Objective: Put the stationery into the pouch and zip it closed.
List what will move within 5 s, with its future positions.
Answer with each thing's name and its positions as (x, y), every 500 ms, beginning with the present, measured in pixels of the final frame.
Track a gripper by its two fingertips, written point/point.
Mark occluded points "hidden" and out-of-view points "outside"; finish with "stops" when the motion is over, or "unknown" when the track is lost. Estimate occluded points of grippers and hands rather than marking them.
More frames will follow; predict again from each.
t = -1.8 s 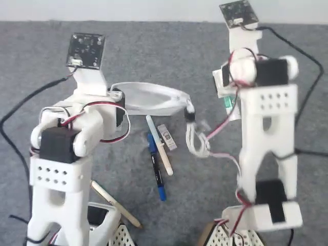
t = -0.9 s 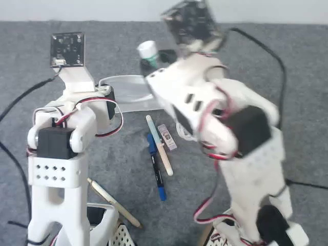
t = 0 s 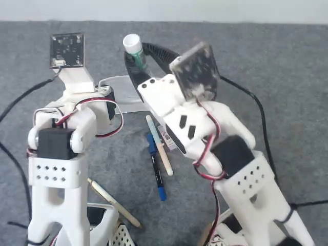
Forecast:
white mesh zipper pouch: (139, 94) (139, 94) (139, 94) (138, 94) (125, 92) (97, 90) (80, 90) stops
green and white glue stick: (137, 55) (138, 64) (140, 81) hidden hidden hidden hidden hidden hidden hidden hidden
left gripper: (108, 103)/(111, 101) (108, 103)/(111, 101) (108, 103)/(111, 101) (106, 103)/(109, 100) (93, 101)/(96, 99) (70, 104)/(72, 101) (56, 107)/(58, 104) stops
right gripper: (126, 53)/(142, 45) (129, 63)/(145, 55) (132, 80)/(146, 73) (138, 80)/(158, 65) (149, 83)/(167, 72) (154, 105)/(172, 96) (153, 120)/(172, 111) (155, 128)/(173, 120) (155, 133)/(171, 126) (158, 134)/(170, 129) (162, 133)/(171, 129)

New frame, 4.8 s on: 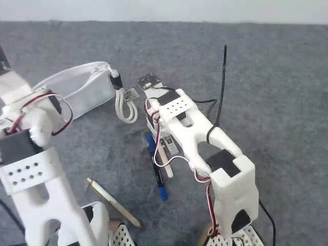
white mesh zipper pouch: (78, 90) (78, 90) (78, 90) (78, 90) (78, 90) (78, 90) (79, 90) (84, 90) stops
small lilac eraser: (169, 142) (172, 139) (174, 137) hidden (148, 105) (138, 109) (123, 101) (102, 77) (88, 70) (88, 74) hidden
left gripper: (54, 107)/(56, 104) (54, 107)/(56, 104) (54, 107)/(56, 104) (54, 107)/(56, 104) (54, 107)/(56, 104) (54, 107)/(56, 104) (56, 107)/(58, 104) (61, 106)/(63, 103) stops
right gripper: (161, 134)/(170, 130) (163, 131)/(173, 127) (161, 126)/(170, 121) (150, 115)/(160, 109) (139, 104)/(151, 96) (127, 105)/(140, 97) (112, 98)/(124, 88) (91, 73)/(105, 62) (77, 66)/(89, 56) (78, 71)/(89, 62) (78, 73)/(92, 60)

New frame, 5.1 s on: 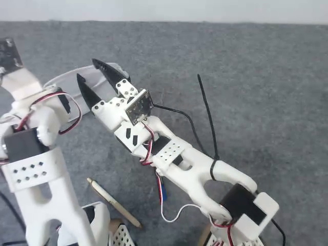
white mesh zipper pouch: (86, 91) (85, 91) (85, 96) (84, 91) (62, 94) (55, 98) (55, 98) (55, 98) (55, 98) (57, 97) (72, 95)
pastel blue and pink pen: hidden hidden hidden hidden hidden hidden (160, 147) (160, 147) (162, 148) (166, 149) (167, 148)
left gripper: (63, 106)/(65, 103) (61, 106)/(64, 103) (61, 106)/(63, 103) (61, 106)/(63, 103) (40, 112)/(42, 109) (34, 116)/(36, 113) (34, 116)/(36, 113) (34, 116)/(36, 113) (34, 116)/(36, 113) (37, 115)/(39, 112) (50, 110)/(52, 107)
right gripper: (77, 74)/(93, 59) (88, 79)/(103, 66) (85, 103)/(99, 88) (93, 113)/(107, 96) (104, 122)/(118, 105) (125, 132)/(141, 118) (140, 134)/(155, 124) (145, 132)/(159, 124) (149, 128)/(158, 124) (151, 124)/(158, 121) (148, 122)/(155, 118)

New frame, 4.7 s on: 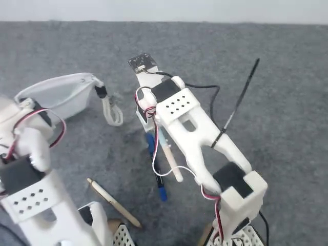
white mesh zipper pouch: (59, 97) (80, 94) (82, 94) stops
pastel blue and pink pen: (167, 150) (167, 147) (159, 136) (151, 125) (133, 106) (114, 88) (96, 70) (95, 73) (94, 76) (94, 77) hidden
left gripper: (38, 114)/(40, 111) (57, 108)/(59, 105) (58, 108)/(61, 105) stops
right gripper: (151, 123)/(158, 120) (146, 121)/(153, 117) (141, 115)/(150, 109) (136, 108)/(146, 102) (120, 91)/(132, 84) (104, 73)/(117, 66) (88, 56)/(102, 48) (84, 60)/(96, 52) (80, 63)/(90, 56) (81, 63)/(92, 54) (90, 56)/(104, 43)

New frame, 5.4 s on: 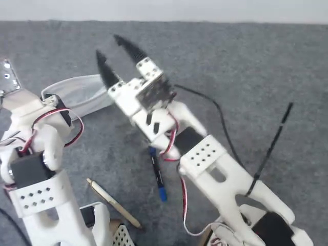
white mesh zipper pouch: (84, 96) (84, 96) (84, 96) (84, 96) (84, 96) (84, 96) (78, 96) (75, 96) (75, 96) (75, 96) (83, 96)
blue and black marker: (156, 167) (156, 167) (156, 167) (156, 167) (156, 167) (156, 167) (158, 166) (159, 165) (159, 163) (153, 151) (151, 131)
left gripper: (59, 108)/(62, 105) (59, 108)/(62, 105) (59, 108)/(62, 105) (59, 108)/(62, 105) (59, 108)/(62, 105) (59, 108)/(62, 105) (54, 111)/(56, 108) (51, 112)/(54, 109) (51, 112)/(54, 109) (51, 112)/(54, 109) (58, 109)/(61, 106)
right gripper: (97, 50)/(114, 35) (126, 80)/(145, 67) (156, 109)/(175, 100) (146, 145)/(162, 136) (147, 156)/(162, 148) (149, 158)/(161, 153) (151, 158)/(159, 154) (152, 156)/(157, 152) (151, 153)/(157, 149) (143, 140)/(151, 135) (143, 123)/(152, 118)

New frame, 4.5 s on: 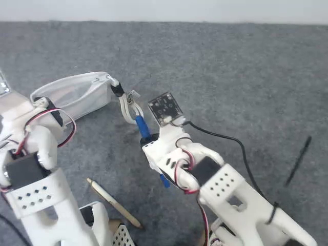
white mesh zipper pouch: (75, 96) (83, 96) (89, 95) stops
green and white glue stick: hidden hidden (92, 96) (90, 97) (88, 99) (87, 100) (87, 101) (87, 101) (88, 99) (91, 97) (92, 95)
blue and black marker: (153, 151) (151, 131) (145, 112) (121, 96) (98, 80) (86, 70) (86, 67) (90, 66) (93, 82) (95, 99) (93, 100)
left gripper: (51, 112)/(54, 109) (58, 109)/(61, 106) (64, 108)/(67, 105) stops
right gripper: (143, 140)/(151, 135) (143, 123)/(152, 118) (139, 105)/(148, 100) (114, 89)/(124, 83) (90, 73)/(100, 67) (78, 64)/(88, 57) (77, 61)/(88, 54) (82, 59)/(92, 53) (93, 76)/(105, 67) (106, 94)/(123, 79) (111, 99)/(133, 85)

